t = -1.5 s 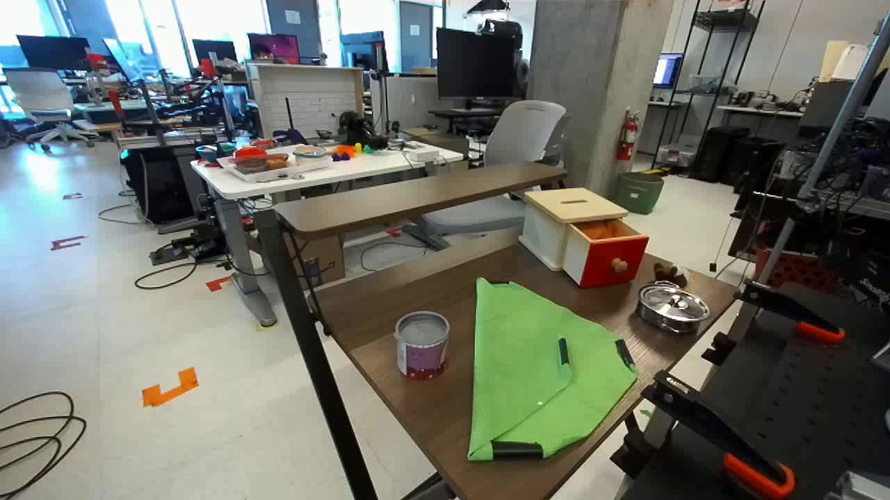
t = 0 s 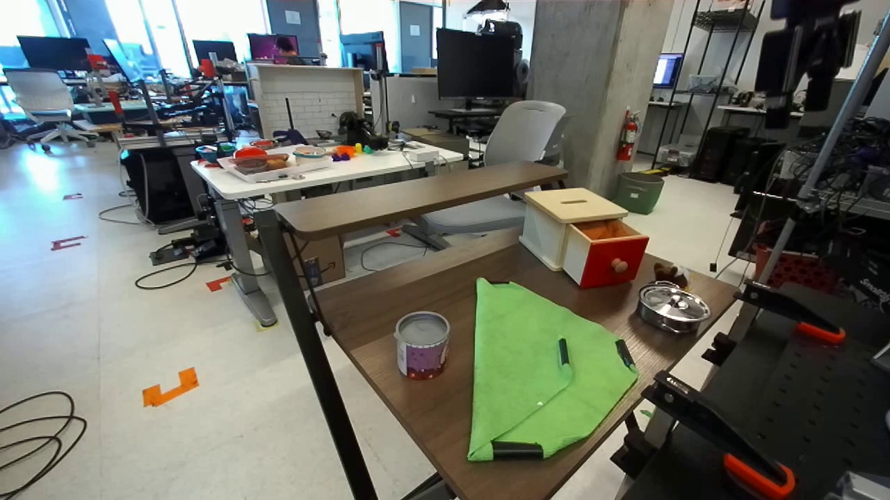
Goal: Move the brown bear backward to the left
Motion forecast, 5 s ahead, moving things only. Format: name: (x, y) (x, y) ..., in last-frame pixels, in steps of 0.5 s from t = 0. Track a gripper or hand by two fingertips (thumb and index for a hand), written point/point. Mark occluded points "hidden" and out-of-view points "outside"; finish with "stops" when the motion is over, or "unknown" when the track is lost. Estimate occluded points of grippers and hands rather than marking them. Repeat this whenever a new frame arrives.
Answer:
small brown plush bear: (670, 276) (670, 276) (670, 276) (670, 276) (670, 276) (671, 276) (679, 268) (684, 228) (615, 189) (547, 150) (516, 181)
gripper: (816, 110)/(780, 128) (757, 187)/(709, 194) (735, 227)/(682, 229) (739, 253)/(684, 254) (727, 271)/(672, 270) (703, 281)/(667, 279) (691, 276)/(679, 275) (700, 229)/(690, 230) (645, 156)/(636, 158) (554, 148)/(545, 150) (505, 196)/(497, 198)

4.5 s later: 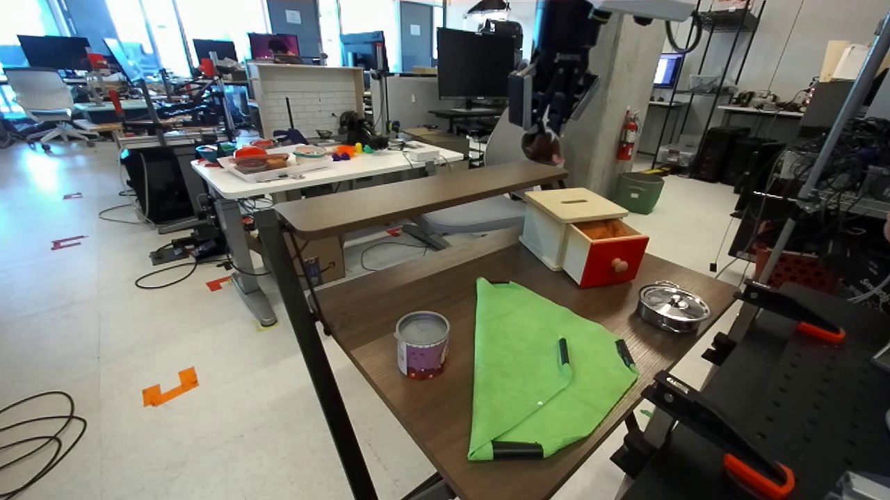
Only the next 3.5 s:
small brown plush bear: (542, 147) (514, 184) (486, 220) (470, 242) (466, 255) (467, 267) (467, 276) (467, 275)
human hand: outside outside (843, 256)/(823, 262) (846, 262)/(826, 269) (853, 269)/(833, 274) (867, 260)/(846, 265) (877, 254)/(857, 258) outside
gripper: (549, 150)/(540, 152) (502, 199)/(495, 202) (485, 231)/(477, 234) (479, 248)/(472, 251) (475, 256)/(467, 259) (476, 268)/(468, 271) (486, 261)/(459, 272) (497, 210)/(454, 223)

